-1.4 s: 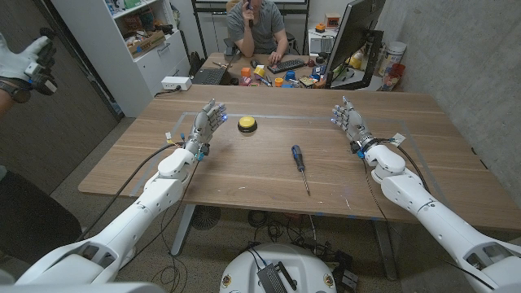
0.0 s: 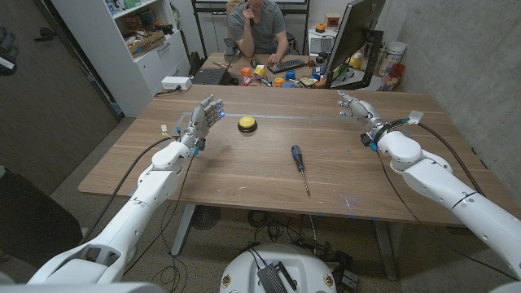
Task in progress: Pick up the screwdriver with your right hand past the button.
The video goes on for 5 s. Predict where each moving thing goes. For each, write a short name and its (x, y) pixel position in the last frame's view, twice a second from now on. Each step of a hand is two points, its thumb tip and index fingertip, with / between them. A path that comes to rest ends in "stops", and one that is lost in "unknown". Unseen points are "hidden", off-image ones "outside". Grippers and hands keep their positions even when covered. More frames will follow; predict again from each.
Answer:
blue and black screwdriver: (300, 165) (300, 165) (300, 165) (300, 165) (300, 165) (300, 165) (300, 165) (300, 165) (298, 165) (300, 161) (312, 142)
left robot hand: (212, 95)/(221, 101) (217, 93)/(227, 98) (222, 91)/(231, 97) stops
right robot hand: (339, 91)/(339, 103) (322, 105)/(330, 106) (308, 119)/(323, 110) (298, 129)/(315, 117) (288, 142)/(305, 129) (284, 153)/(301, 140) (285, 159)/(300, 146) (288, 163)/(299, 150) (290, 166)/(298, 155) (294, 163)/(299, 153) (305, 144)/(312, 135)

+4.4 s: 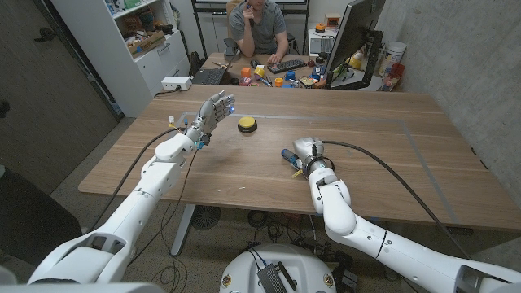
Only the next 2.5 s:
blue and black screwdriver: (298, 164) (309, 151) (323, 108) (334, 72) (339, 54) (344, 36)
right robot hand: (292, 165)/(297, 155) (302, 152)/(309, 143) (317, 112)/(325, 101) (327, 78)/(337, 63) (333, 59)/(342, 43) (338, 41)/(346, 23)

